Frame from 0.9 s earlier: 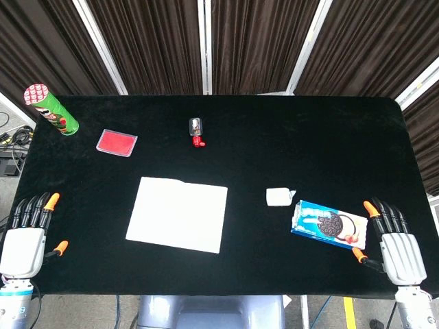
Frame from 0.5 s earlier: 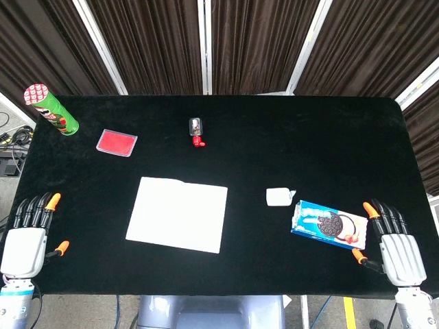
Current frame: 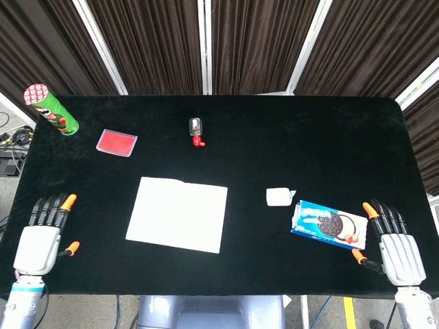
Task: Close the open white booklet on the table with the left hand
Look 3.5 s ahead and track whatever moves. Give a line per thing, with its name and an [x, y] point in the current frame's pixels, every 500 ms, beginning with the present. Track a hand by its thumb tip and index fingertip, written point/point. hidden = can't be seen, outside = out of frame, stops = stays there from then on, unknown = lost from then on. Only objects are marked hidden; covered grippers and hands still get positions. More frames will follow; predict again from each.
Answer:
white booklet: [178, 215] [178, 215] [178, 215] [178, 214] [181, 211] [189, 206] [199, 213] [199, 213]
left robot hand: [78, 243]/[74, 195] [114, 246]/[126, 204] [135, 243]/[148, 208] [141, 241]/[154, 207] [145, 236]/[158, 204] [154, 230]/[169, 198] [171, 229]/[188, 200] [120, 232]/[127, 190]

